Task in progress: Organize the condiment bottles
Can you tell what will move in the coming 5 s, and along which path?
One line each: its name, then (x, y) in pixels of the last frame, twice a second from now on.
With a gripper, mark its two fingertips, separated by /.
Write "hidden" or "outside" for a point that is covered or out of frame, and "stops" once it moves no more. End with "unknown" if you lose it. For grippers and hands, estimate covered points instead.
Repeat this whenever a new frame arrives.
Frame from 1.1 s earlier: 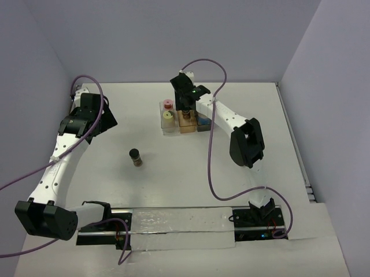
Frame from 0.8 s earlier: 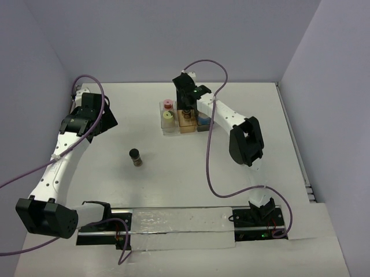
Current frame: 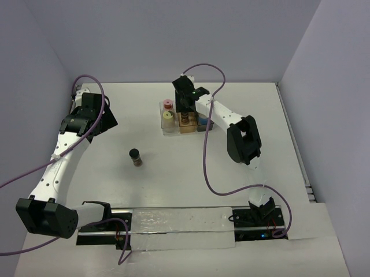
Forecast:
black-capped brown spice bottle: (136, 158) (136, 158) (136, 158) (136, 158) (136, 158) (136, 158) (137, 155) (153, 135) (174, 119) (187, 115) (186, 116)
robot's left gripper: (90, 132)/(110, 123) (92, 135)/(111, 126) (93, 136)/(112, 127) (81, 138)/(99, 126) (77, 138)/(95, 125) stops
robot's right gripper: (180, 111)/(189, 110) (177, 113)/(192, 112) (175, 104)/(192, 103) (134, 134)/(152, 126) (126, 159)/(142, 148) (128, 158)/(140, 150) (130, 155)/(138, 150) (142, 137)/(151, 132) (179, 113)/(189, 111) (183, 112)/(192, 110) (183, 112)/(192, 111)

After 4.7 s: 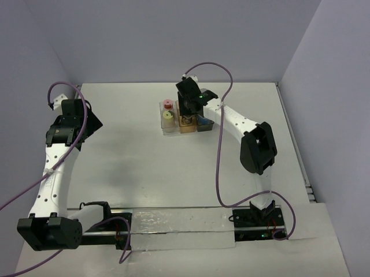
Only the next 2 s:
robot's right gripper: (184, 112)/(193, 111) (182, 113)/(191, 112) (182, 116)/(191, 115) (180, 118)/(195, 117) (179, 111)/(196, 110)

